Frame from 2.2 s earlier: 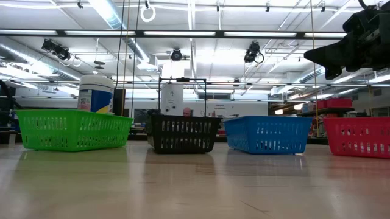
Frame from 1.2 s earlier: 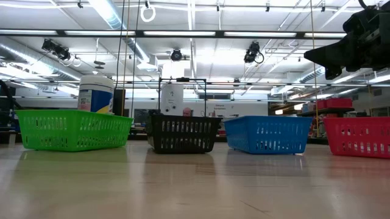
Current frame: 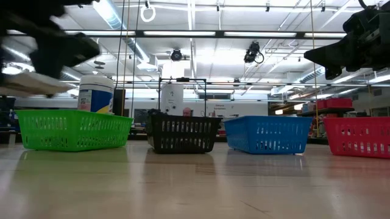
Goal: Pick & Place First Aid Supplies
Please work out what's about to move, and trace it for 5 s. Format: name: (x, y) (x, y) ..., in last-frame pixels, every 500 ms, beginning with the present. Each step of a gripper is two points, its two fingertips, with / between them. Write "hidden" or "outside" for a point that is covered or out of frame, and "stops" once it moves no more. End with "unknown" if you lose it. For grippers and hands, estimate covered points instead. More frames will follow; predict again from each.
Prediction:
white gauze packet: (30, 85) (148, 73) (175, 82) (177, 97) hidden hidden hidden hidden hidden hidden hidden
robot's left gripper: (41, 96)/outside (155, 82)/(149, 72) (173, 90)/(175, 84) (173, 103)/(177, 97) (172, 111)/(177, 103) (175, 106)/(179, 89) (146, 97)/(133, 68) (58, 104)/outside outside outside outside

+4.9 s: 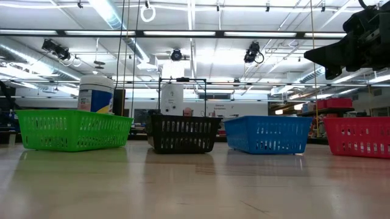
robot's left gripper: outside outside outside outside outside outside outside outside outside outside (51, 86)/(50, 84)

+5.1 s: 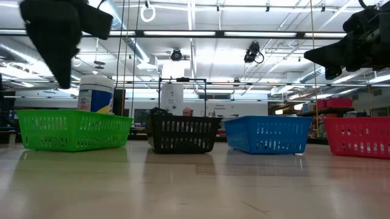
thin flat packet: (51, 88) (85, 95) (88, 106) (90, 117) (91, 122) stops
robot's left gripper: (63, 88)/(62, 87) (94, 95)/(94, 96) (103, 95)/(103, 95) (126, 90)/(130, 86) (132, 94)/(132, 92) (123, 84)/(122, 84) (103, 96)/(103, 96) (97, 90)/(97, 90) (96, 78)/(95, 78) (79, 54)/(79, 54) (81, 61)/(80, 61)

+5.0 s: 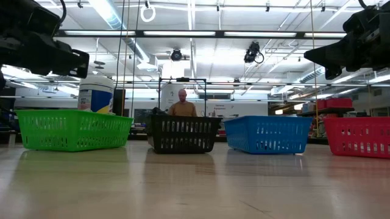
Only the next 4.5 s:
robot's left gripper: (81, 61)/(80, 61) (94, 58)/(94, 58) (97, 53)/(96, 53) (97, 52)/(96, 52) (98, 50)/(96, 49) stops

